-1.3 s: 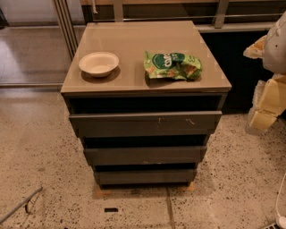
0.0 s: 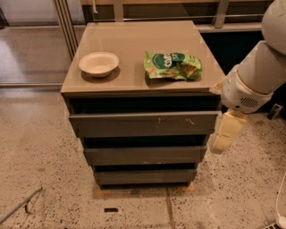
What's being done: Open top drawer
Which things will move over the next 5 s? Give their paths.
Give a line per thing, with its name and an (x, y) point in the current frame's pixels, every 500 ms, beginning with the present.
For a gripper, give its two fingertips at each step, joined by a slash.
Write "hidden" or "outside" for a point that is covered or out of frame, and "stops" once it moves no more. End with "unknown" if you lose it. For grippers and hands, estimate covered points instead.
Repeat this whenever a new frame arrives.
robot gripper with yellow fingers: (210, 90)/(216, 152) (206, 99)/(210, 157) (206, 103)/(208, 161) (202, 104)/(203, 161) (194, 104)/(195, 158) (186, 102)/(189, 154) (178, 102)/(183, 150) (173, 106)/(179, 151) (171, 108)/(177, 152) (170, 109)/(177, 154) (168, 110)/(177, 155)

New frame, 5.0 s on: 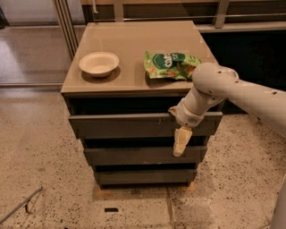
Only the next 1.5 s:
gray top drawer: (145, 123) (146, 129) (147, 136) (147, 142)
robot gripper with yellow fingers: (168, 110)/(177, 155) (169, 119)/(180, 163) (171, 128)/(183, 171) (172, 134)/(186, 176)

